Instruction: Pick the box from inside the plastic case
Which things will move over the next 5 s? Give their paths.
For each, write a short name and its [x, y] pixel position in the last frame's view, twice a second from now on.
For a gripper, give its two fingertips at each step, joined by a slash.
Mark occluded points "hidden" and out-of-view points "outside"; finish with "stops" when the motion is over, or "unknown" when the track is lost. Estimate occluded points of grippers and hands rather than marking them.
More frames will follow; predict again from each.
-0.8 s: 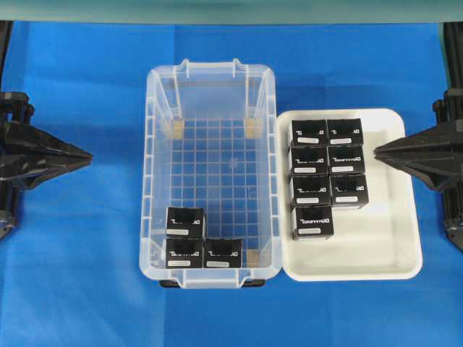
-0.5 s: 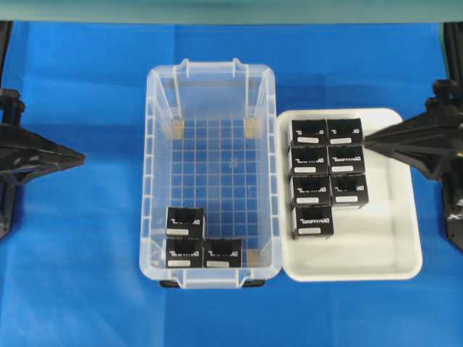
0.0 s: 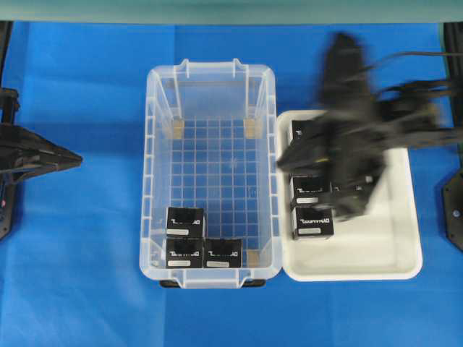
small black box with white label: [185, 222] [185, 222] [185, 222] [185, 222] [186, 217] [186, 210] [185, 204] [184, 198] [229, 140] [323, 153] [357, 196]
robot's left gripper: [65, 149]/[65, 149] [63, 146]/[63, 146] [61, 145]/[61, 145] [61, 146]/[61, 146] [61, 146]/[61, 146] [61, 146]/[61, 146] [61, 146]/[61, 146] [62, 146]/[62, 146] [59, 145]/[59, 145] [56, 143]/[56, 144] [56, 143]/[56, 143]
robot's right gripper: [283, 166]/[283, 166] [217, 176]/[217, 176] [197, 203]/[197, 202] [184, 231]/[185, 197] [183, 242]/[185, 194] [185, 232]/[189, 185] [182, 229]/[183, 183] [180, 221]/[180, 192] [216, 150]/[219, 116] [331, 167]/[331, 129] [369, 226]/[364, 191]

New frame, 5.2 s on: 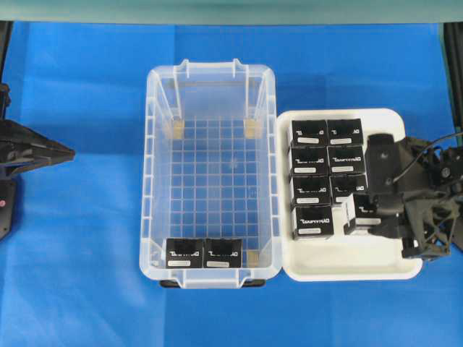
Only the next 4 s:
small black box with white label: [364, 215] [356, 224] stops
robot's right gripper: [371, 235]/[366, 202] [361, 244]/[356, 213] [357, 239]/[354, 209] [355, 245]/[351, 198] [345, 239]/[344, 190] [356, 221]/[352, 166] [393, 206]/[384, 147] [402, 204]/[392, 145] [402, 205]/[392, 145]

